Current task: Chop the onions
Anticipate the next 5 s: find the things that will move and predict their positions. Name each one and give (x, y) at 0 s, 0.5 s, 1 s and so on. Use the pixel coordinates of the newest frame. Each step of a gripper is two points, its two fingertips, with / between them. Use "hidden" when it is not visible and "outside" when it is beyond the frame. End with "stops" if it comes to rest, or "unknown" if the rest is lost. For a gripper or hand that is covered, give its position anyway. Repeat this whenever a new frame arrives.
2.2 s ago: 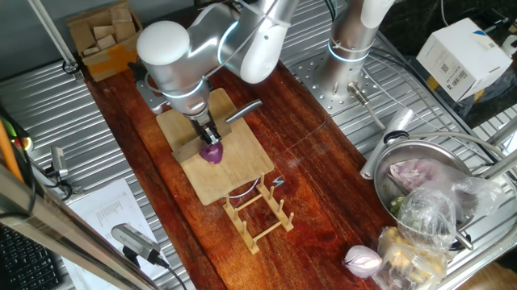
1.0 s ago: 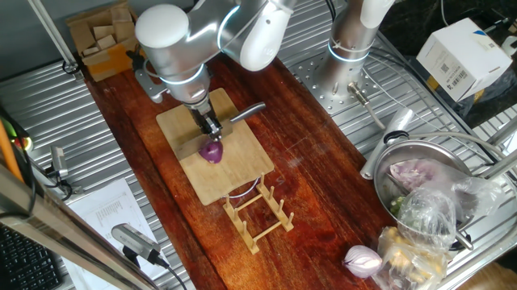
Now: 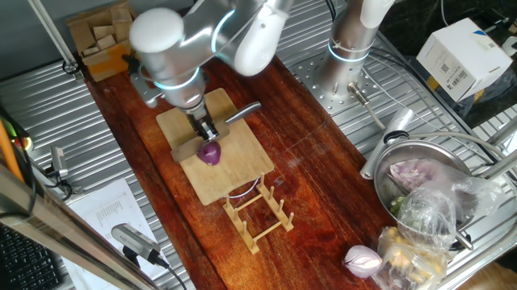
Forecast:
gripper: (208, 138)/(208, 138) (205, 144)/(205, 144) (206, 144)/(206, 144) (208, 143)/(204, 137) (212, 141)/(204, 132) (213, 129)/(205, 120) (209, 131)/(204, 125) (207, 130)/(207, 130) stops

